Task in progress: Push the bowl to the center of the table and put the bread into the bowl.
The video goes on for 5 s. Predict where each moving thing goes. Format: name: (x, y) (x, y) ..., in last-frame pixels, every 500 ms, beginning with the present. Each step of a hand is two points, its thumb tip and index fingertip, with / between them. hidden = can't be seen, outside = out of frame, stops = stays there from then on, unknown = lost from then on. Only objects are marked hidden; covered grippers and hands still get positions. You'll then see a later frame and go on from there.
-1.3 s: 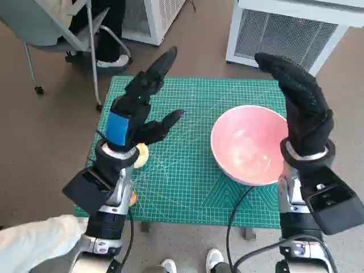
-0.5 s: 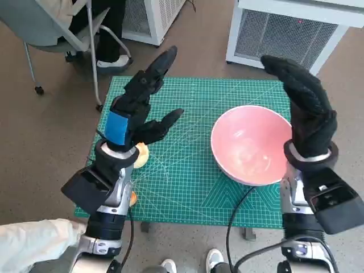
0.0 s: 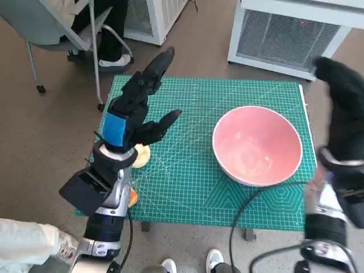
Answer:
pink bowl: (255, 146) (255, 146) (255, 146) (252, 145) (237, 139) (222, 135) (213, 133) stops
left robot hand: (180, 111)/(172, 48) (177, 111)/(169, 49) (174, 110)/(166, 50) (170, 110)/(162, 51) (165, 111)/(156, 54) (158, 113)/(149, 56) (149, 117)/(139, 60) (134, 131)/(130, 77) (116, 154)/(127, 107) (108, 174)/(130, 131) (100, 193)/(133, 155)
right robot hand: (363, 108)/(316, 61) (352, 112)/(313, 80) (340, 115)/(311, 98) (327, 117)/(306, 111) (310, 108)/(287, 103) (294, 98)/(270, 94) (289, 90)/(264, 86) (302, 76)/(273, 66) (322, 65)/(282, 43) (325, 78)/(273, 47) (329, 92)/(263, 51)

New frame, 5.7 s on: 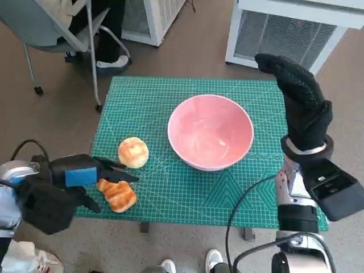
long striped bread: (115, 189) (116, 188) (116, 187) (132, 164) (147, 140) (163, 117) (212, 110) (216, 127) (211, 134) (206, 143) (205, 145)
left robot hand: (99, 211)/(138, 180) (106, 208)/(141, 184) (110, 202)/(137, 188) (124, 179)/(153, 162) (137, 155)/(169, 136) (151, 132)/(185, 109) (202, 125)/(235, 105) (209, 142)/(238, 126) (201, 147)/(233, 131) (201, 135)/(237, 103) (167, 123)/(198, 78)
right robot hand: (329, 102)/(257, 57) (331, 102)/(257, 57) (332, 105)/(258, 60) (338, 109)/(263, 62) (343, 114)/(269, 65) (349, 118)/(274, 68) (354, 122)/(278, 71) (359, 129)/(283, 74) stops

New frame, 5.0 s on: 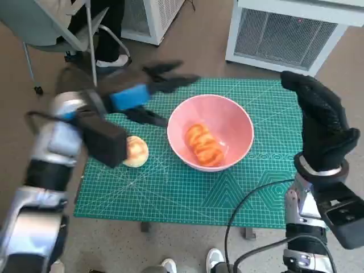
long striped bread: (205, 145) (213, 143) (211, 144) stops
round bread bun: (133, 152) (133, 152) (133, 152) (133, 152) (133, 152) (134, 148) (147, 123) (170, 103) (183, 119) (195, 136) (190, 146)
left robot hand: (167, 123)/(198, 78) (139, 133)/(165, 88) (133, 148)/(155, 110) (135, 161)/(158, 129) (135, 163)/(158, 140) (136, 158)/(156, 143) (150, 136)/(166, 123) (175, 117)/(190, 101) (189, 130)/(206, 113) (203, 144)/(222, 126) (218, 132)/(241, 87)
right robot hand: (358, 131)/(283, 75) (353, 129)/(277, 76) (351, 128)/(274, 76) (349, 128)/(272, 76) (349, 127)/(272, 76) (350, 127)/(272, 76) (349, 127)/(272, 76) (351, 125)/(273, 75) (355, 121)/(277, 70) (360, 117)/(281, 66) (362, 110)/(284, 57)

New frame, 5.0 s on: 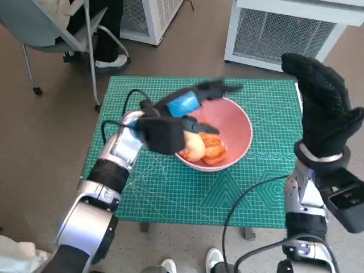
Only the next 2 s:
left robot hand: (218, 132)/(241, 87) (207, 100)/(208, 39) (186, 98)/(186, 33) (183, 105)/(182, 37) (182, 109)/(181, 38)
right robot hand: (362, 110)/(284, 57) (363, 98)/(285, 43) (351, 82)/(271, 30) (338, 80)/(261, 32) (329, 78)/(256, 33)

